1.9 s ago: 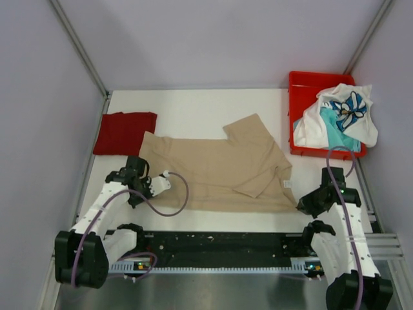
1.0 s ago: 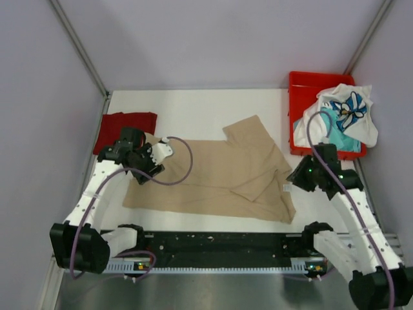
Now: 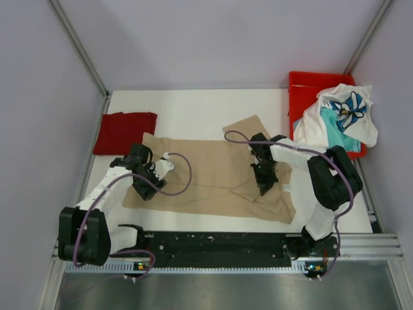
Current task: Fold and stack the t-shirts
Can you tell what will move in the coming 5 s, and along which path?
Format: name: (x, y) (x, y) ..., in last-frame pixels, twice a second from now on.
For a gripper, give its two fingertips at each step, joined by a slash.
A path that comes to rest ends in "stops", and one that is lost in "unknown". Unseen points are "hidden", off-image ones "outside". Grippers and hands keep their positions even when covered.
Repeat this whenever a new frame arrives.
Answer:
robot's left gripper: (144, 187)/(151, 198) (147, 184)/(155, 195) (235, 182)/(233, 194) (258, 197)/(255, 205) (253, 193)/(250, 201) (250, 198)/(249, 200) (247, 200)/(246, 202) (249, 202)/(248, 206) (249, 201)/(249, 201) (238, 173)/(238, 173) (227, 169)/(229, 173)
robot's right gripper: (262, 194)/(262, 194) (247, 166)/(247, 166) (270, 192)/(271, 192) (275, 190)/(277, 190) (276, 187)/(278, 187) (274, 198)/(275, 198) stops

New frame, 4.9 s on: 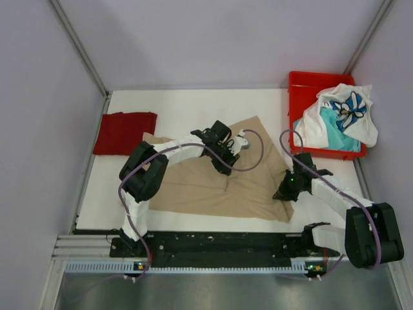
robot's left gripper: (228, 171)/(230, 174) (196, 144)/(201, 156) (143, 189)/(149, 209) (144, 201)/(146, 207) (143, 208)/(143, 208) (133, 203)/(140, 219) (140, 135)/(151, 144) (138, 136)/(151, 138) (143, 141)/(155, 141) (142, 142)/(152, 143) (148, 144)/(148, 144)
robot's right gripper: (275, 197)/(275, 197) (278, 161)/(301, 170) (283, 201)/(297, 215) (291, 217)/(291, 218) (295, 216)/(295, 216) (288, 197)/(299, 216) (284, 121)/(304, 131) (253, 117)/(267, 119) (252, 124)/(254, 125) (249, 127)/(249, 127) (250, 125)/(250, 125)

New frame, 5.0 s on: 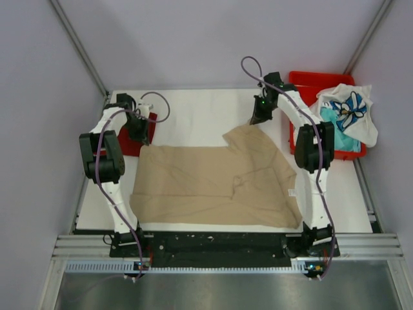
tan t-shirt: (219, 183) (215, 186) (216, 196) stops
robot's left gripper: (148, 144)/(148, 144) (146, 144)/(146, 144) (140, 168)/(140, 168) (138, 168)/(138, 168) (129, 175)/(135, 184) (186, 170)/(189, 178) (254, 177)/(257, 185) (256, 181)/(260, 189) (260, 190)/(260, 190) stops
robot's right gripper: (250, 124)/(250, 124) (268, 144)/(269, 144) (286, 179)/(287, 179) (292, 185)/(293, 186) (285, 207)/(285, 207) (281, 203)/(289, 206) (280, 209)/(287, 215) (281, 211)/(285, 215) (283, 212)/(283, 212) stops

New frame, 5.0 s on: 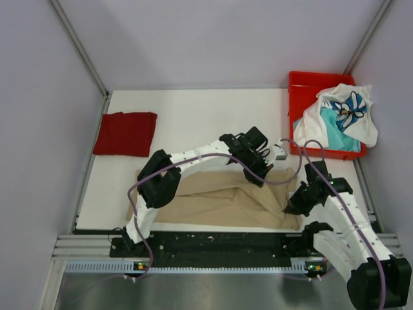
tan t-shirt: (216, 198) (216, 198) (216, 198) (216, 199) (216, 199) (216, 199) (216, 199) (216, 199) (212, 194) (206, 186) (202, 173)
robot's left gripper: (262, 187)/(262, 187) (261, 189)/(261, 189) (260, 191)/(260, 191) (249, 185)/(249, 185) (247, 180)/(247, 180) (241, 177)/(248, 181) (247, 186)/(249, 187) (243, 188)/(246, 191) (198, 143)/(203, 148) (146, 160)/(152, 163) (144, 172)/(151, 175)
robot's right gripper: (285, 211)/(285, 211) (278, 215)/(281, 218) (280, 215)/(280, 216) (282, 191)/(282, 191) (280, 184)/(280, 185) (281, 178)/(286, 180) (276, 197)/(276, 197) (280, 197)/(280, 197) (282, 183)/(282, 183) (260, 152)/(261, 152) (244, 126)/(244, 127)

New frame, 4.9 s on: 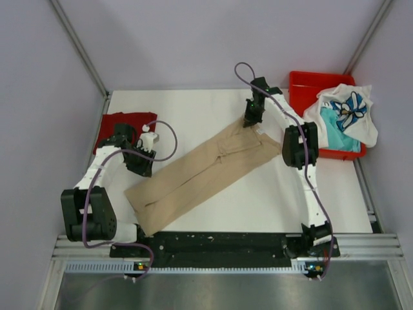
tan t-shirt: (202, 173) (202, 173) (202, 173) (218, 154) (219, 153) (219, 153) (219, 153) (220, 152) (225, 143) (225, 139) (226, 138)
robot's left gripper: (144, 172)/(151, 175) (143, 177)/(149, 180) (146, 185)/(151, 188) (179, 192)/(182, 199) (179, 186)/(180, 198) (178, 198)/(172, 213) (176, 197)/(171, 210) (174, 207)/(174, 207) (187, 176)/(187, 176) (200, 144)/(200, 144) (202, 140)/(202, 141)
robot's right gripper: (243, 127)/(243, 127) (251, 109)/(252, 109) (267, 161)/(267, 161) (260, 114)/(261, 114) (226, 131)/(239, 120) (221, 213)/(218, 190) (217, 223)/(211, 205) (219, 219)/(219, 219) (232, 184)/(232, 184) (237, 153)/(237, 152) (240, 147)/(241, 145)

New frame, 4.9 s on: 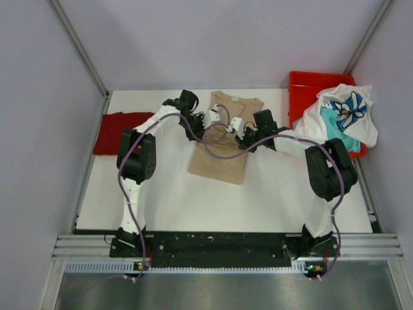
tan t-shirt: (226, 138) (226, 138) (226, 138) (226, 138) (226, 145) (224, 172) (224, 183) (226, 171) (227, 162) stops
robot's left gripper: (201, 141)/(202, 141) (195, 115)/(198, 121) (195, 160)/(194, 173) (194, 167)/(192, 178) (192, 176)/(192, 176) (184, 206)/(184, 206) (194, 177)/(194, 177) (203, 147)/(203, 147) (207, 139)/(208, 141) (195, 119)/(202, 123) (199, 146)/(210, 148)
robot's right gripper: (239, 147)/(240, 145) (251, 130)/(257, 122) (239, 181)/(240, 168) (238, 183)/(238, 180) (241, 184)/(241, 184) (246, 209)/(246, 208) (254, 179)/(254, 179) (255, 155)/(256, 155) (254, 147)/(255, 146) (252, 131)/(261, 128) (248, 153)/(261, 152)

